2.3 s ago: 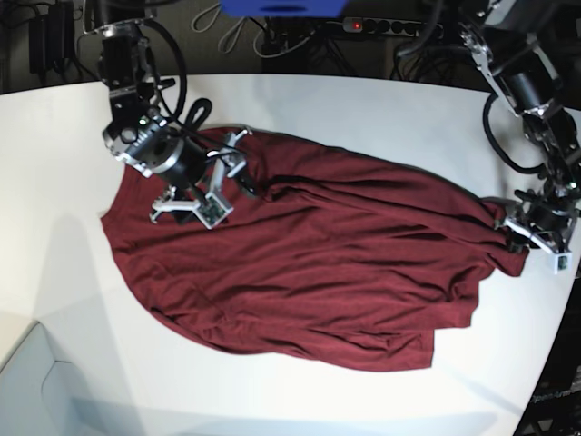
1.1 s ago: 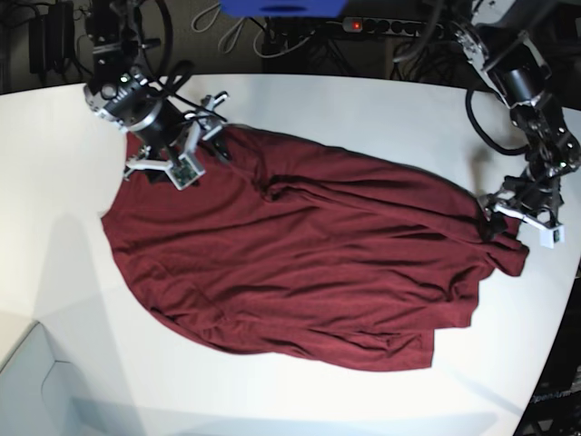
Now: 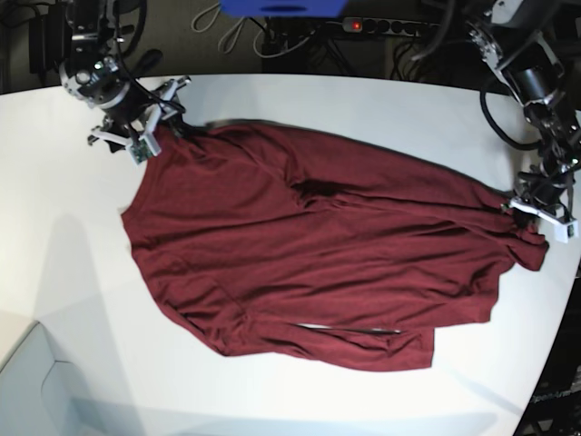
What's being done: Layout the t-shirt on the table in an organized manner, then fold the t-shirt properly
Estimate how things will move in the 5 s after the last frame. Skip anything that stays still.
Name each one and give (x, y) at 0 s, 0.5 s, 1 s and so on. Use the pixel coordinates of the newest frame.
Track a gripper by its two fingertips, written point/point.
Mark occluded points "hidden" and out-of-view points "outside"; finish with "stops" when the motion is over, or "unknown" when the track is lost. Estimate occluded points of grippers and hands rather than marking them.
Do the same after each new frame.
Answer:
robot's left gripper: (521, 227)/(518, 228) (521, 227)/(519, 228) (520, 221)/(518, 222) (519, 221)/(517, 222) (519, 219)/(517, 220) (525, 215)/(521, 216) (533, 214)/(523, 217) (535, 213)/(521, 217) (540, 208)/(515, 216) (554, 218)/(530, 228) (539, 209)/(515, 219)
robot's right gripper: (183, 137)/(156, 152) (157, 151)/(130, 165) (195, 179)/(165, 199) (290, 179)/(264, 204) (312, 195)/(286, 218) (314, 199)/(295, 216) (295, 205)/(293, 207) (285, 180)/(283, 182) (281, 172)/(279, 174) (276, 173)/(274, 176) (263, 186)/(261, 188)

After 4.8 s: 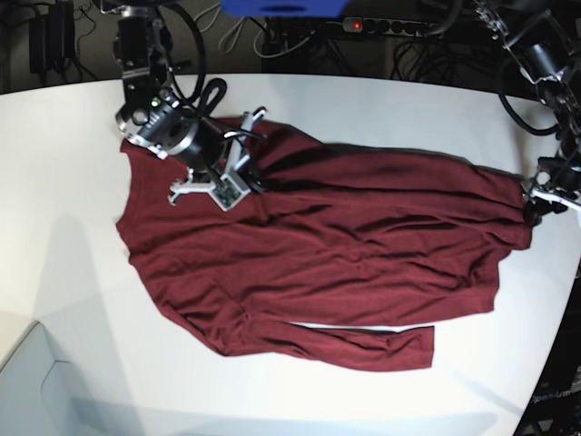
dark red t-shirt: (308, 242) (308, 242) (308, 242) (308, 242) (308, 241) (308, 240) (312, 237) (317, 234) (321, 230) (323, 217) (333, 203)
robot's left gripper: (553, 217)/(529, 227) (525, 211)/(500, 218) (524, 211)/(500, 219) (525, 210)/(501, 219) (523, 211)/(499, 219) (512, 212)/(510, 213) (528, 210)/(526, 211) (538, 212)/(536, 213) (537, 209)/(535, 210) (540, 191)/(538, 191) (560, 164)/(557, 164)
robot's right gripper: (263, 189)/(261, 191) (262, 186)/(260, 188) (261, 187)/(259, 189) (256, 197)/(238, 213) (237, 158)/(216, 177) (187, 145)/(159, 165) (180, 131)/(151, 149) (175, 134)/(147, 152) (160, 140)/(157, 142) (148, 112)/(144, 115) (145, 103)/(142, 106)

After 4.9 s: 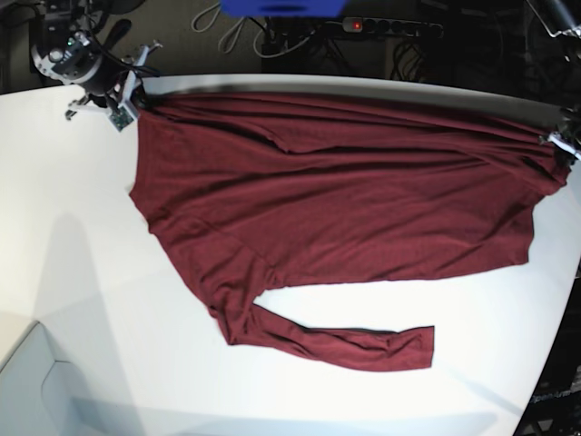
robot's left gripper: (562, 165)/(560, 166) (552, 151)/(550, 151) (554, 136)/(536, 137) (553, 142)/(532, 145) outside/(565, 181) (558, 245)/(540, 255) (523, 251)/(506, 261) (531, 259)/(512, 267) (524, 258)/(505, 266) (541, 247)/(523, 258) (534, 249)/(516, 261)
robot's right gripper: (145, 104)/(142, 106) (146, 103)/(142, 106) (148, 102)/(137, 111) (149, 103)/(123, 121) (127, 146)/(100, 161) (135, 187)/(106, 202) (134, 185)/(106, 199) (138, 197)/(110, 211) (158, 213)/(130, 229) (177, 216)/(150, 234) (179, 221)/(152, 238)

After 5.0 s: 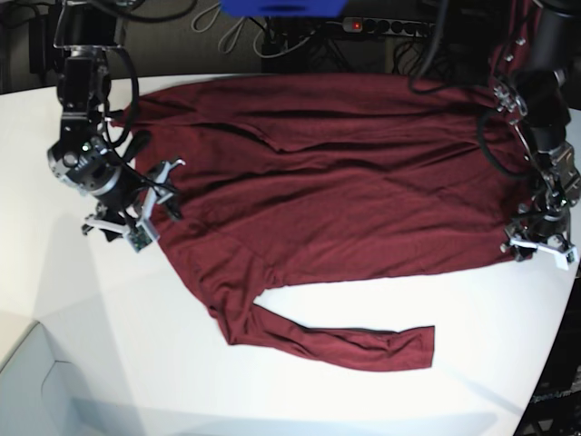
dark red t-shirt: (334, 193) (334, 193) (334, 193) (334, 193) (334, 193) (331, 196) (324, 201) (317, 203) (317, 203) (319, 191) (315, 180)
robot's left gripper: (534, 249)/(516, 261) (511, 260)/(509, 261) (507, 267)/(505, 267) (507, 266)/(505, 267) (507, 266)/(506, 267) (507, 277)/(505, 277) (496, 304)/(495, 305) (496, 311)/(495, 311) (491, 320)/(489, 320) (504, 308)/(502, 308) (515, 291)/(514, 292)
robot's right gripper: (179, 221)/(152, 238) (214, 249)/(186, 267) (228, 276)/(201, 287) (218, 296)/(190, 307) (202, 287)/(174, 293) (190, 289)/(189, 289) (143, 290)/(142, 290) (135, 288)/(134, 288) (149, 291)/(148, 291) (136, 256)/(134, 257) (126, 212)/(124, 213)

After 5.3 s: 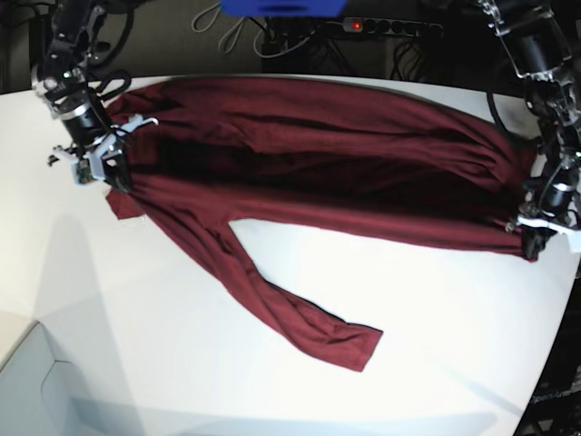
dark red t-shirt: (311, 173) (305, 164) (307, 161) (307, 160) (307, 160) (307, 160) (307, 160) (307, 160) (308, 159) (310, 157) (316, 152)
robot's left gripper: (529, 256)/(527, 257) (523, 222)/(522, 222) (531, 196)/(530, 197) (533, 179)/(521, 186) (536, 178)/(521, 187) (540, 182)/(518, 196) stops
robot's right gripper: (128, 190)/(127, 190) (133, 163)/(132, 163) (139, 157)/(138, 157) (148, 149)/(138, 153) (134, 175)/(102, 187) (225, 275)/(197, 292) (267, 279)/(242, 290) (259, 284)/(246, 289) (254, 283)/(252, 284) (311, 285)/(308, 287) (408, 180)/(407, 183)

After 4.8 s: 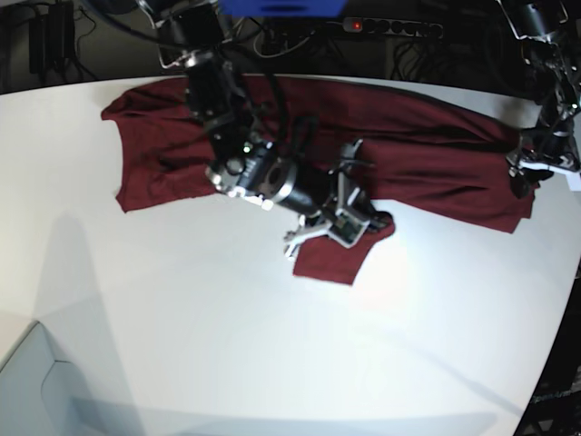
robot's left gripper: (539, 185)/(518, 199) (542, 192)/(520, 206) (546, 216)/(528, 232) (447, 282)/(404, 283) (395, 246)/(350, 237) (379, 238)/(368, 236) (430, 277)/(429, 277) (529, 218)/(528, 218) (530, 189)/(528, 190) (546, 188)/(522, 200) (569, 187)/(532, 208)
robot's right gripper: (383, 223)/(381, 225) (410, 166)/(408, 169) (393, 135)/(386, 147) (363, 139)/(345, 168) (335, 156)/(315, 184) (336, 159)/(316, 187) (336, 158)/(315, 186) (335, 159)/(315, 187) (335, 158)/(315, 186) (306, 171)/(282, 199) (270, 175)/(236, 201)

